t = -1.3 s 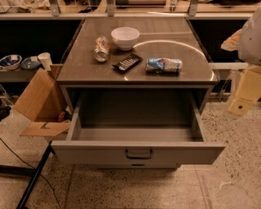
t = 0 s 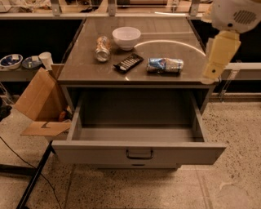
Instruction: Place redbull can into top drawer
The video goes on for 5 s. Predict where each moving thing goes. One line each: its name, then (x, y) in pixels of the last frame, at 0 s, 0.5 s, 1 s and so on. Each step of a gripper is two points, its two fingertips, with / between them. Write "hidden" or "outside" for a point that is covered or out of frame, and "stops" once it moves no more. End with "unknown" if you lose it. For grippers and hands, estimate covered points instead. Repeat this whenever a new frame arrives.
blue and silver Red Bull can: (164, 65) (164, 65) (164, 65) (164, 65) (164, 65) (164, 65) (164, 65) (164, 65) (168, 63) (169, 67) (162, 76)
robot gripper: (207, 82)/(208, 53) (197, 78)/(201, 51) (188, 75)/(193, 49) (178, 73)/(184, 49) (165, 73)/(171, 51) (155, 74)/(160, 52) (152, 76)/(157, 56) (156, 75)/(161, 58) (162, 73)/(166, 58) (167, 76)/(170, 60) (162, 86)/(165, 69)

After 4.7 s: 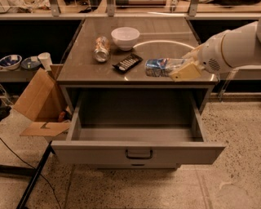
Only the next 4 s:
blue and silver Red Bull can: (169, 68) (158, 82) (149, 98) (143, 103) (138, 107) (141, 111) (144, 116) (143, 117) (141, 117)
robot gripper: (168, 78)/(171, 61) (160, 91)/(162, 74) (154, 106)/(153, 90) (149, 109)/(147, 94) (146, 111)/(144, 97) (145, 113)/(144, 96) (145, 116)/(144, 95) (148, 120)/(148, 94) (154, 122)/(154, 94)

